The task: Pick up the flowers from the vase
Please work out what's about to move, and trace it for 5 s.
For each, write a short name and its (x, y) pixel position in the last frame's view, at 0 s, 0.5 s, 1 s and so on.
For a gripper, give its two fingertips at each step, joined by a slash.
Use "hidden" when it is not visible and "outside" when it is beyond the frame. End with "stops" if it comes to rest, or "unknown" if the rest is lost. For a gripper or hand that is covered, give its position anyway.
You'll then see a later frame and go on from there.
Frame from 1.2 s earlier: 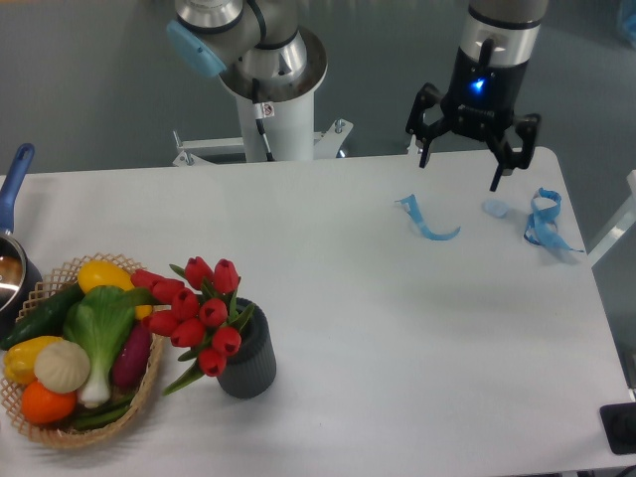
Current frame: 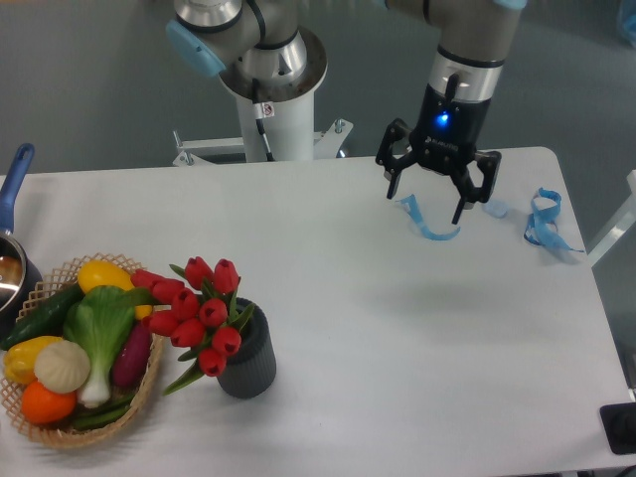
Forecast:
red tulip bouquet: (198, 316) (198, 316) (198, 316) (198, 316) (198, 316) (198, 316) (198, 316) (196, 316) (194, 315) (199, 311) (204, 299)
gripper: (452, 220)/(392, 197) (389, 244)/(335, 212) (306, 295)/(261, 252) (264, 306)/(225, 260) (249, 323)/(213, 275) (247, 328)/(211, 279) (238, 335)/(203, 285) (232, 340)/(199, 291) (220, 333)/(202, 308) (226, 332)/(210, 312) (227, 316)/(208, 296)

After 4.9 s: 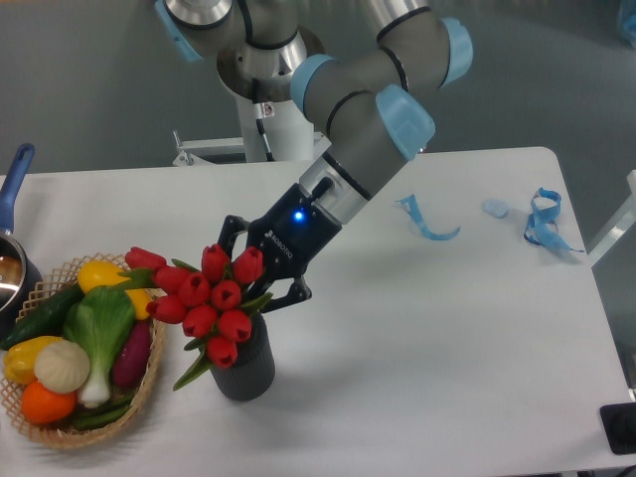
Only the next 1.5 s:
red tulip bouquet: (204, 303) (204, 284) (209, 237) (214, 200)
gripper: (226, 321)/(208, 301) (226, 303)/(205, 282) (212, 257)/(187, 236) (257, 231)/(228, 210)

